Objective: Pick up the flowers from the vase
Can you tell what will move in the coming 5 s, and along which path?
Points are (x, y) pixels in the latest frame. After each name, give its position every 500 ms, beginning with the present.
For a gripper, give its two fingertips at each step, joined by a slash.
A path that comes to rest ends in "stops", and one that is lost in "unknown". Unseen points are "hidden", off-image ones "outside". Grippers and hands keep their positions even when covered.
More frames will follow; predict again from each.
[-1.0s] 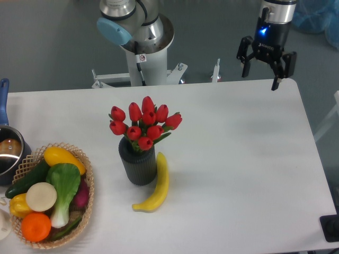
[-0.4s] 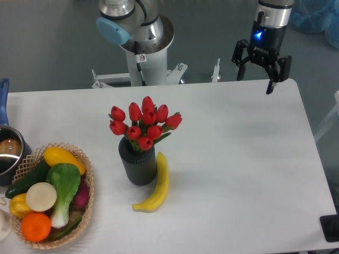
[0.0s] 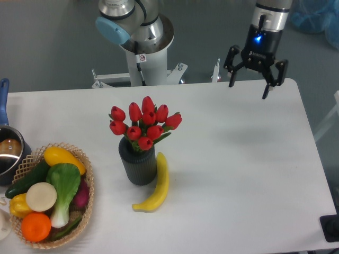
gripper: (263, 97)/(232, 87) (247, 106)/(216, 96) (225, 109)/(197, 97) (189, 126)/(166, 109) (172, 127)/(149, 108) (163, 127)/(140, 107) (164, 135)/(141, 115) (164, 140)/(141, 119) (156, 144)/(135, 122) (150, 146)/(129, 124) (150, 148)/(129, 125)

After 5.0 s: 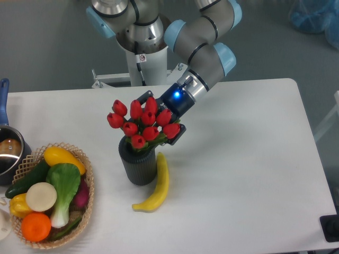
bouquet of red tulips: (143, 129) (143, 129) (138, 129) (135, 130) (129, 133) (128, 132) (126, 127) (123, 115) (118, 99) (116, 84) (127, 73)
gripper: (150, 148)/(129, 125) (149, 149)/(129, 127) (143, 149)/(129, 133) (141, 148)/(129, 134) (139, 146)/(129, 135) (139, 145)/(130, 136) (137, 142)/(128, 132) (134, 132)/(124, 121) (126, 113)/(116, 102) (124, 100)/(113, 89) (132, 89)/(120, 77)

